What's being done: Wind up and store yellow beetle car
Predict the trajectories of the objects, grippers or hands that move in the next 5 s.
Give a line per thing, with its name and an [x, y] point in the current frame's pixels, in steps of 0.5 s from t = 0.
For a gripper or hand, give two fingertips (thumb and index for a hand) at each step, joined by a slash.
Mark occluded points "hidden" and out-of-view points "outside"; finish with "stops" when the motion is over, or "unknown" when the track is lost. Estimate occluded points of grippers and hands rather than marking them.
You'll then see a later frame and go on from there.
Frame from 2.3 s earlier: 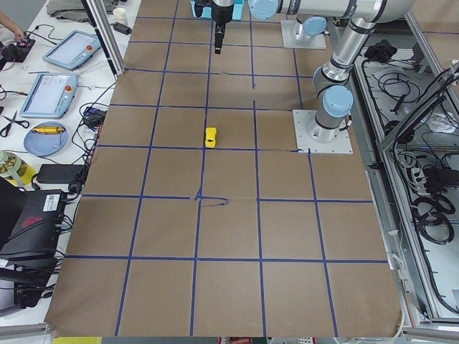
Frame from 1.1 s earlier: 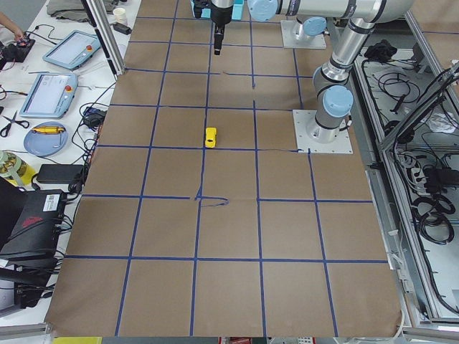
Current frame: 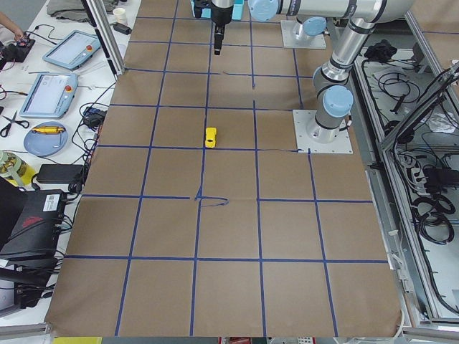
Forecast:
robot's left gripper: [217, 55]/[219, 40] [217, 55]/[219, 40] [217, 55]/[219, 40] [217, 55]/[219, 40] [217, 55]/[219, 40] [217, 56]/[219, 41] [214, 69]/[224, 56] [207, 96]/[224, 89] [199, 114]/[218, 112] [198, 126]/[217, 126] [200, 133]/[219, 135]

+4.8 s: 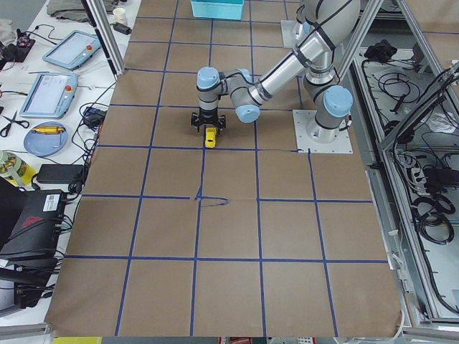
yellow beetle toy car: [211, 137] [211, 137] [211, 137] [210, 137] [210, 138] [209, 139] [209, 140] [209, 142] [208, 143] [208, 145] [208, 148]
human hand: outside outside outside outside outside [11, 28]/[10, 33] [17, 32]/[14, 37] [22, 35]/[19, 40] stops
robot's left gripper: [200, 131]/[218, 133] [200, 134]/[219, 136] [202, 135]/[218, 136] [206, 136]/[214, 137] [206, 137]/[215, 137] [206, 137]/[214, 138] [206, 139]/[214, 140] [205, 141]/[213, 141] [204, 142]/[213, 142] [205, 144]/[213, 144] [205, 147]/[213, 147]

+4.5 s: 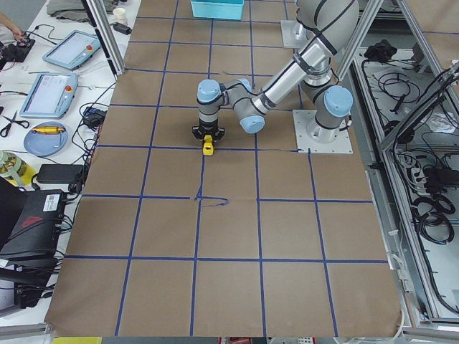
yellow beetle toy car: [208, 145] [208, 148] [208, 151] stops
robot's left gripper: [205, 144]/[213, 144] [205, 147]/[213, 147] [204, 150]/[212, 151] [205, 154]/[213, 154] [205, 154]/[213, 155] [200, 153]/[219, 154] [200, 153]/[219, 153] [199, 153]/[218, 153] [198, 152]/[218, 153] [197, 141]/[217, 140] [197, 137]/[217, 135]

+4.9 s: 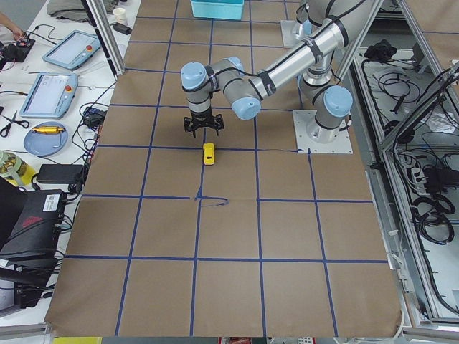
yellow beetle toy car: [209, 154] [209, 154] [209, 154] hidden hidden hidden hidden hidden hidden [205, 64] [205, 64]
robot's left gripper: [196, 137]/[217, 135] [199, 146]/[220, 144] [203, 155]/[222, 151] [209, 159]/[228, 154] [210, 158]/[228, 153] [203, 147]/[223, 142] [196, 109]/[214, 99] [202, 72]/[214, 60] [212, 54]/[218, 41] [217, 52]/[222, 38] [219, 52]/[224, 38]
robot's right gripper: [220, 1]/outside [220, 1]/outside [220, 1]/outside [220, 1]/outside [220, 1]/outside [220, 1]/outside [220, 1]/outside [219, 1]/outside [215, 8]/outside [216, 29]/[205, 21] [218, 48]/[204, 43]

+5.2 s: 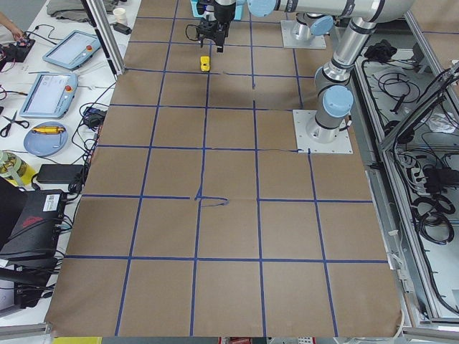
robot's right gripper: [217, 53]/[203, 49] [216, 60]/[200, 57] [213, 63]/[198, 60] [211, 66]/[200, 64] [205, 62]/[197, 60] [201, 30]/[193, 28] outside outside outside [221, 1]/[214, 1] [220, 3]/[212, 3]

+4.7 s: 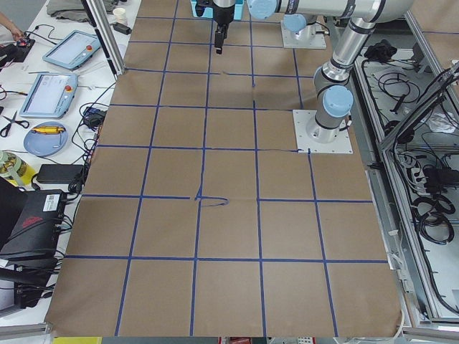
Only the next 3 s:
robot's right gripper: [220, 3]/[214, 3] [221, 0]/outside outside outside outside outside outside

